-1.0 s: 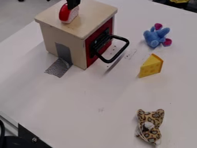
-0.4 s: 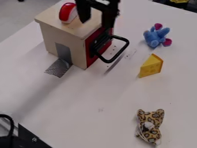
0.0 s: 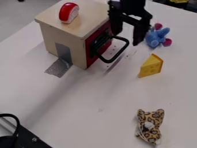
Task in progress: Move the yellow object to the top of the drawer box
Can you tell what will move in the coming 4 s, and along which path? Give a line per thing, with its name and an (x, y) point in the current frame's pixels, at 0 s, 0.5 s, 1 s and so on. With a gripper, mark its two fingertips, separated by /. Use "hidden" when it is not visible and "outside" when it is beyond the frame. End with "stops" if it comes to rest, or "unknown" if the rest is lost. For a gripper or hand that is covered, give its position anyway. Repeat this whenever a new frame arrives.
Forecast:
yellow cheese wedge: (151, 66) (151, 66) (151, 66) (148, 58) (144, 30) hidden hidden (80, 12) (79, 16)
red and white toy sushi: (69, 13) (69, 13) (69, 13) (69, 13) (69, 13) (69, 13) (69, 13) (68, 13) (65, 12)
black robot gripper: (116, 35)/(137, 45) (131, 53)/(149, 64) (134, 62)/(151, 75) (135, 60)/(144, 67) (131, 34)/(139, 39) outside outside (67, 15)/(75, 18) (63, 18)/(75, 23)

